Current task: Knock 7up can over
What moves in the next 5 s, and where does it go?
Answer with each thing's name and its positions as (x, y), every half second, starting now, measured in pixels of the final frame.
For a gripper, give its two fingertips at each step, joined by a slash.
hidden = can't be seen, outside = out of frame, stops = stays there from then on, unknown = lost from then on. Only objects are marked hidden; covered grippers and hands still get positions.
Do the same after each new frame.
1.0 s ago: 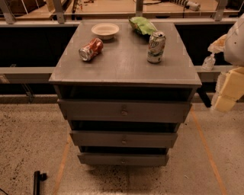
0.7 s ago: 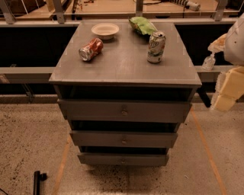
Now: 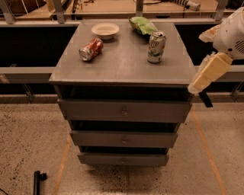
silver and green 7up can: (156, 47) (156, 47) (156, 47) (156, 47) (156, 47) (153, 47) (150, 48) (146, 42) (143, 36) (140, 38) (138, 41)
robot gripper with tan fingers: (191, 90)/(200, 37) (175, 78)/(190, 35) (171, 75)/(188, 35) (157, 62)/(177, 30) (151, 53)/(173, 29) (145, 50)/(159, 33) (139, 46)/(146, 37) (135, 42)/(142, 32) (132, 39)/(138, 29) (130, 45)/(135, 35) (131, 50)/(134, 40)

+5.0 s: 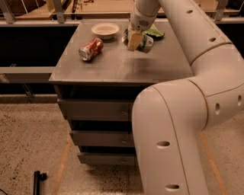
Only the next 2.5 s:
silver and green 7up can: (138, 41) (137, 45) (137, 52) (135, 53) stops
robot gripper with tan fingers: (131, 50)/(134, 40) (129, 55)/(133, 44) (129, 62)/(133, 51) (131, 64)/(136, 40) (140, 57)/(148, 27) (151, 45)/(165, 14)

